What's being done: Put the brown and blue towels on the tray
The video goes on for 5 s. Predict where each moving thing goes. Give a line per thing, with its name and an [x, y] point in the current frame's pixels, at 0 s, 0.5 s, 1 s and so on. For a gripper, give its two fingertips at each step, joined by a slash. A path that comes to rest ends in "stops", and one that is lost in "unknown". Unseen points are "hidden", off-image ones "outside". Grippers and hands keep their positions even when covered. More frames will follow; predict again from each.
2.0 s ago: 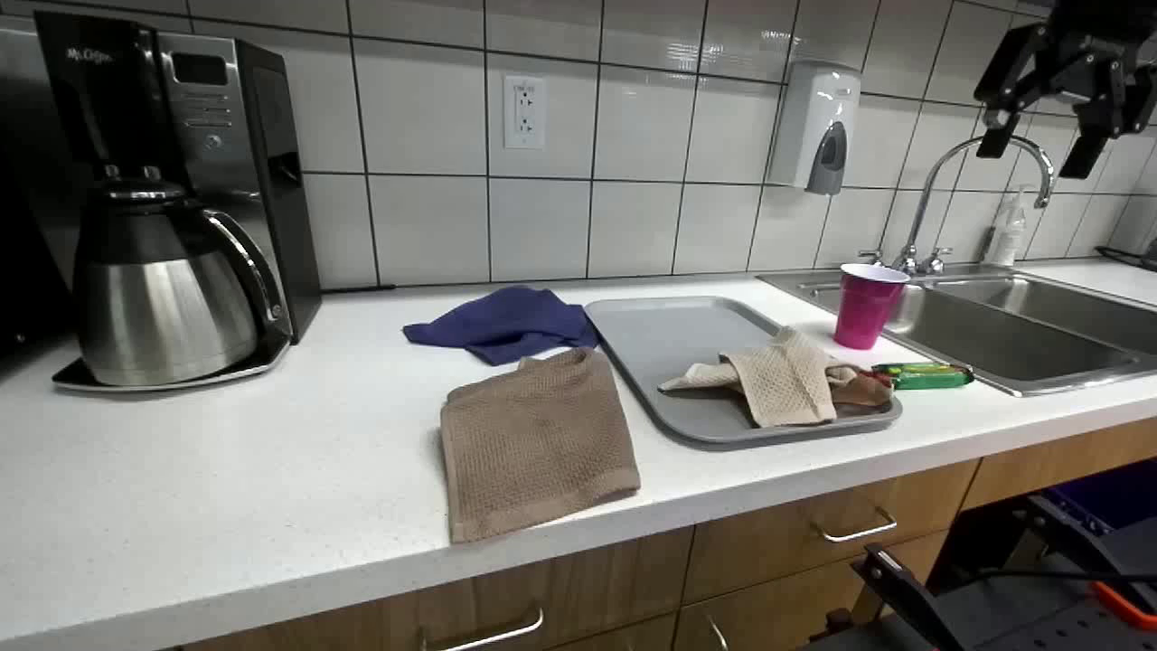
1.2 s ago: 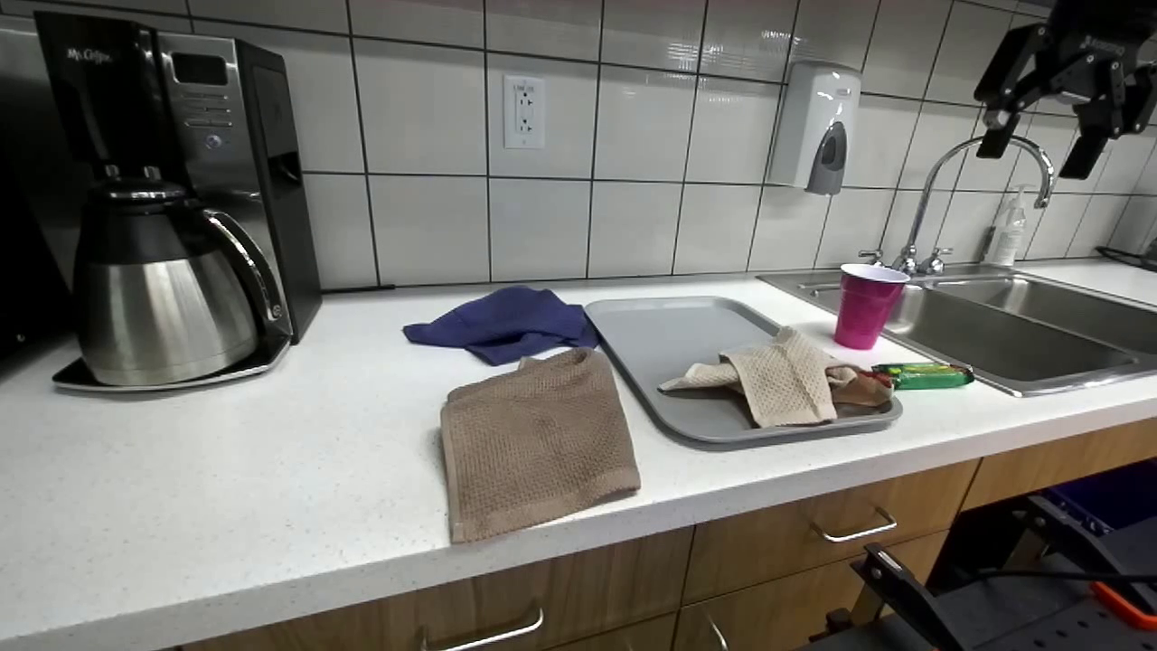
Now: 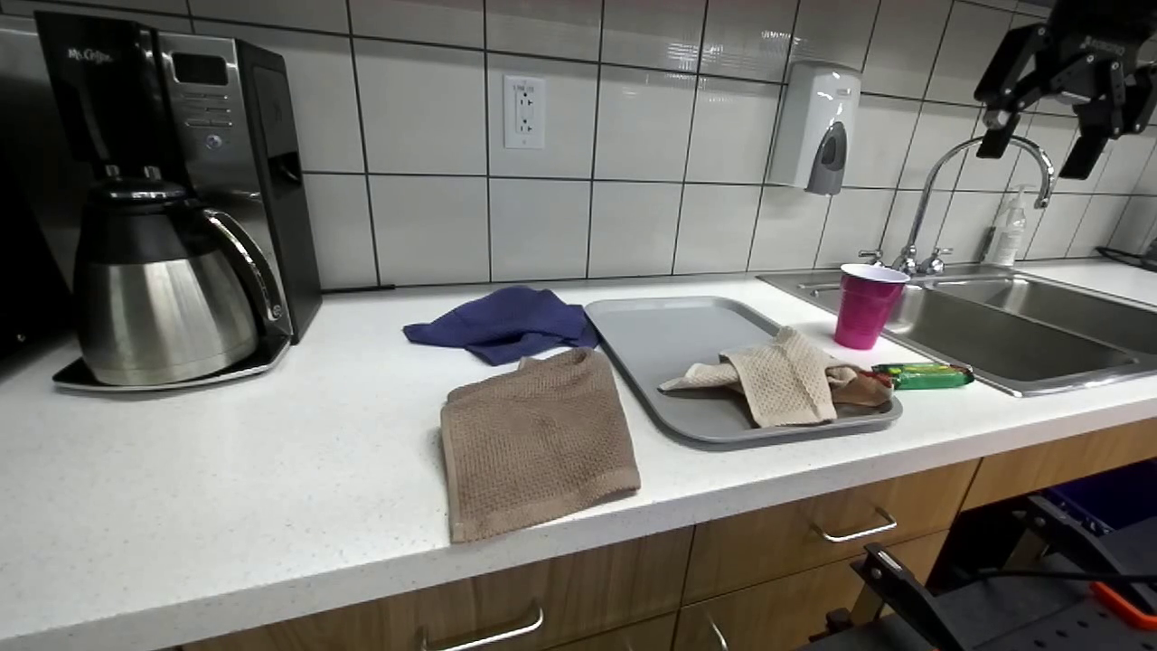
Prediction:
gripper: [1068, 178]/[994, 160] [1047, 195]/[974, 179] [960, 217]/[892, 204] [891, 236]/[823, 226] [852, 253]/[784, 245] [817, 265]/[750, 257] [770, 274]/[703, 268] [717, 288]/[649, 284] [663, 307]/[592, 304] [632, 334]/[563, 332] [618, 360]/[550, 358]

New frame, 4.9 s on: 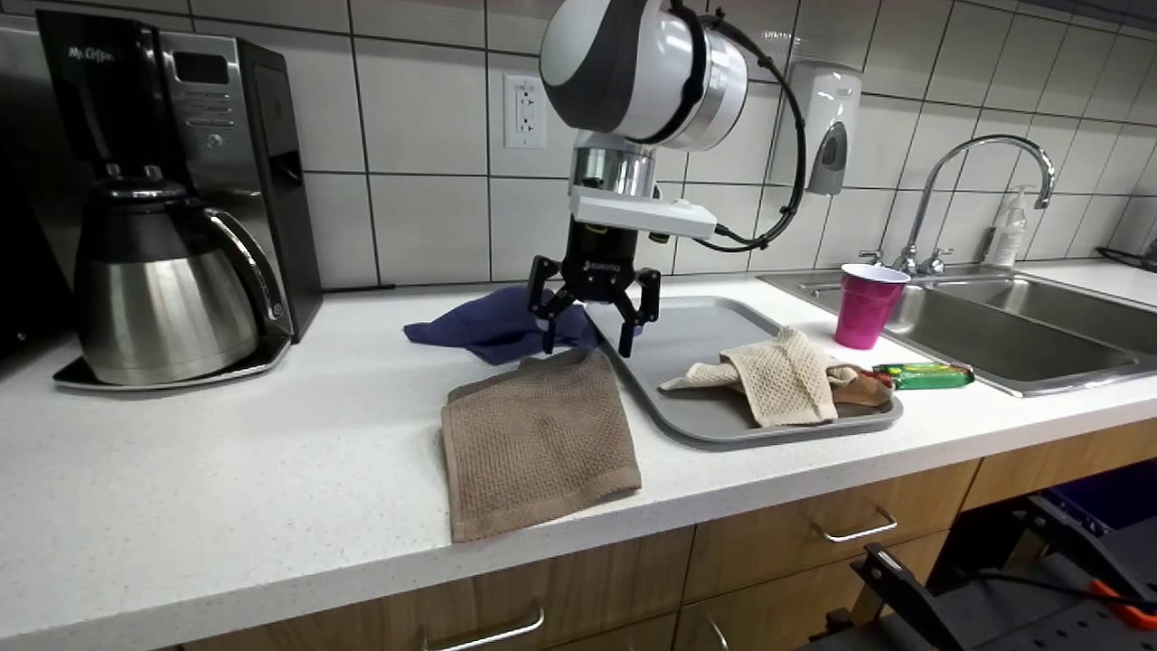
brown towel: [535, 443] [535, 443] [535, 443] [534, 446] [532, 449] [529, 449] [528, 441] [542, 408] [559, 363] [587, 334] [628, 303]
gripper: [620, 353]/[552, 352] [611, 371]/[543, 370] [607, 379]/[540, 379] [597, 384]/[543, 385] [572, 393]/[556, 393] [563, 391]/[558, 391] [551, 360]/[546, 360] [555, 321]/[549, 321] [568, 276]/[562, 275] [596, 245]/[591, 245] [640, 225]/[635, 224]

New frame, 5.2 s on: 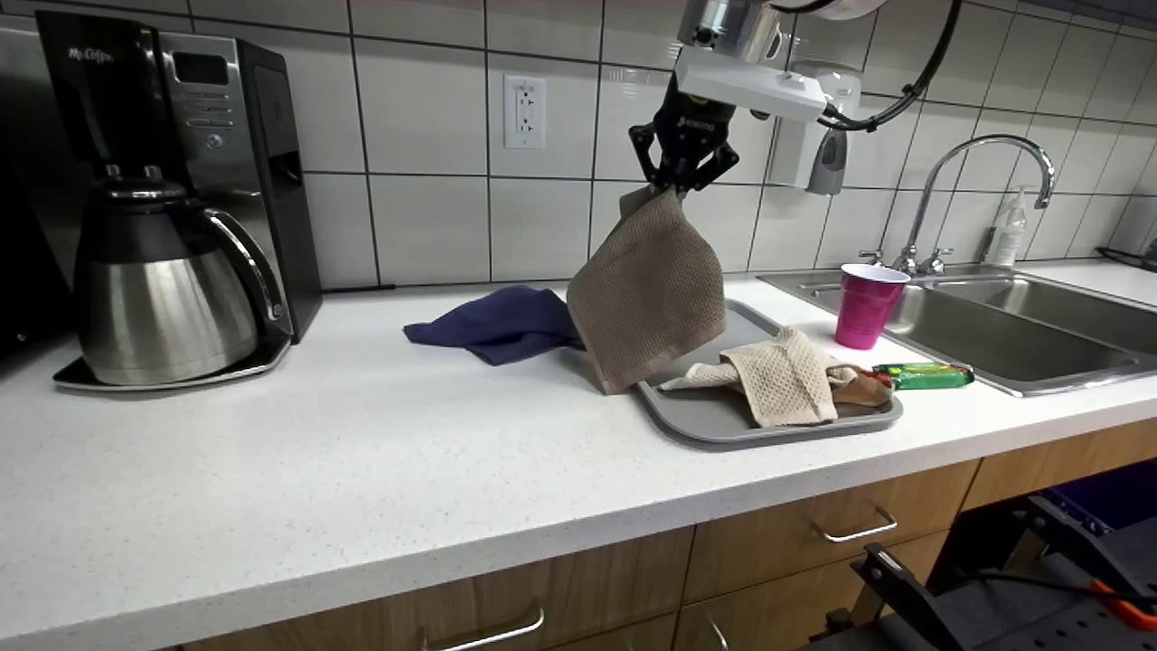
brown towel: [647, 291] [686, 262] [708, 278] [729, 297] [734, 321] [733, 332] [732, 342] stops
gripper: [661, 215]/[656, 214] [702, 188]/[696, 188] [732, 191]/[727, 190] [747, 225]/[742, 225] [745, 263]/[739, 263] [752, 305]/[746, 305] [767, 308]/[737, 306] [785, 291]/[718, 286] [779, 279]/[710, 276] stops

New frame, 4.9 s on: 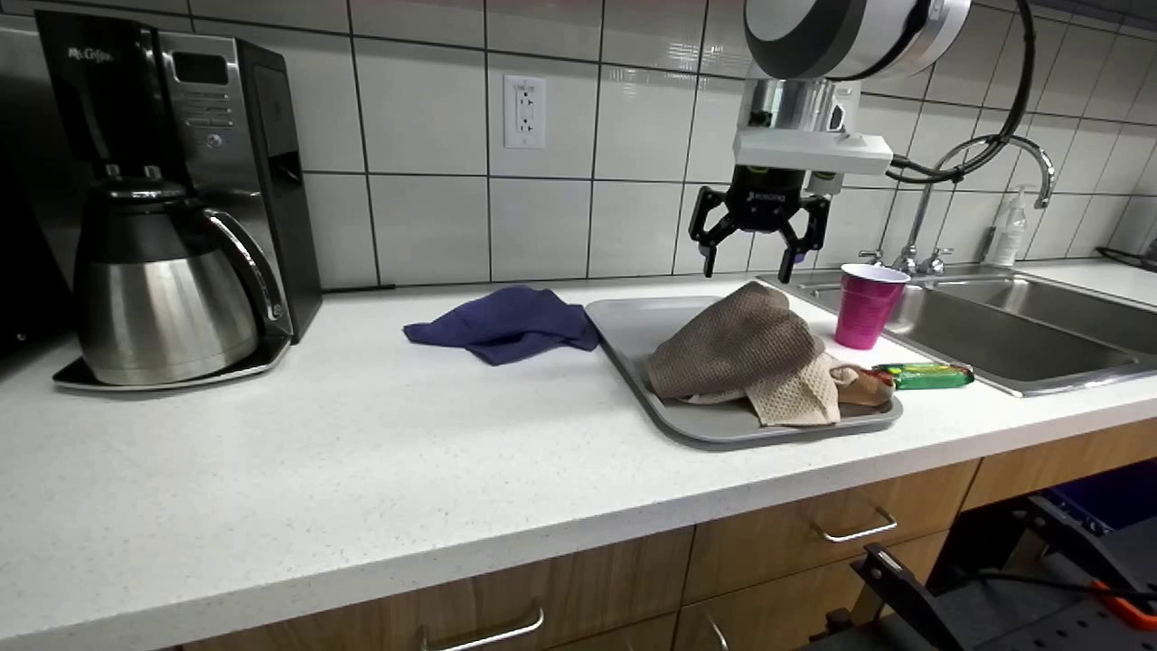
gripper: [779, 279]/[710, 276] [779, 279]/[710, 276] [779, 280]/[710, 276] [760, 275]/[692, 273] [734, 273]/[670, 273] [705, 278]/[649, 282] [679, 277]/[633, 287] [648, 277]/[608, 290] [613, 277]/[575, 290] [592, 289]/[553, 302] [568, 297]/[530, 310]

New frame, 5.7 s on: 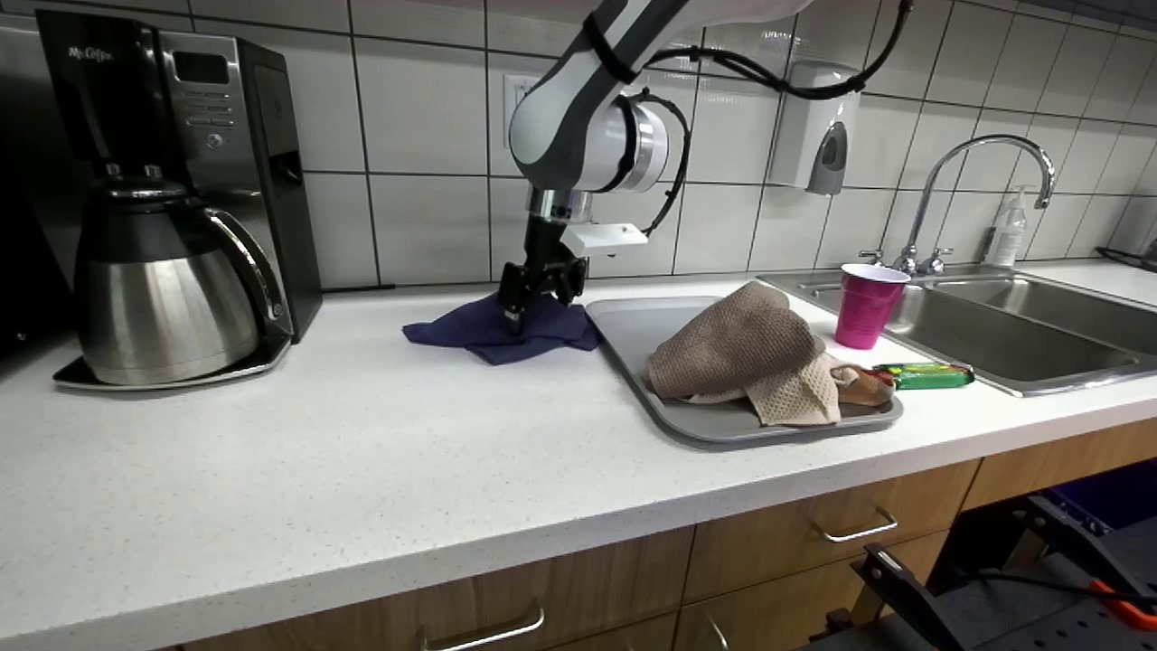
blue towel: [510, 327] [507, 327] [505, 326] [509, 314] [514, 302] [522, 289] [546, 270] [575, 257] [614, 257] [642, 267] [668, 282]
gripper: [555, 322]/[517, 335] [549, 323]/[512, 335] [539, 331]/[523, 336] [532, 324]/[528, 325] [537, 311]/[533, 312] [545, 278]/[541, 279] [564, 261]/[560, 261] [594, 250]/[590, 250] [634, 250]/[630, 250] [670, 258]/[666, 259] [698, 273]/[694, 273]

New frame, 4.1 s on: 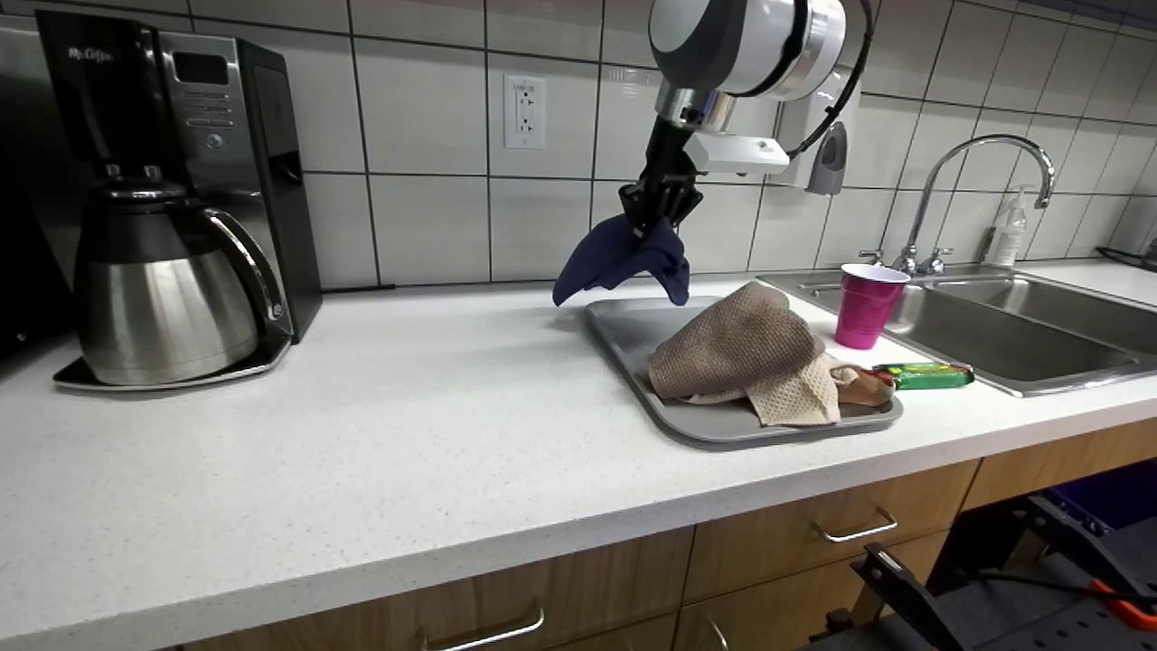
blue towel: [624, 257] [649, 271] [675, 285] [684, 308] [685, 320] stops
gripper: [643, 252]/[640, 253] [679, 260]/[675, 261] [703, 278]/[698, 278] [714, 304]/[710, 305] [719, 324]/[714, 324] [733, 322]/[703, 324] [746, 308]/[693, 310] [752, 282]/[697, 285] [775, 264]/[715, 268] [806, 260]/[740, 265] [858, 253]/[786, 258]

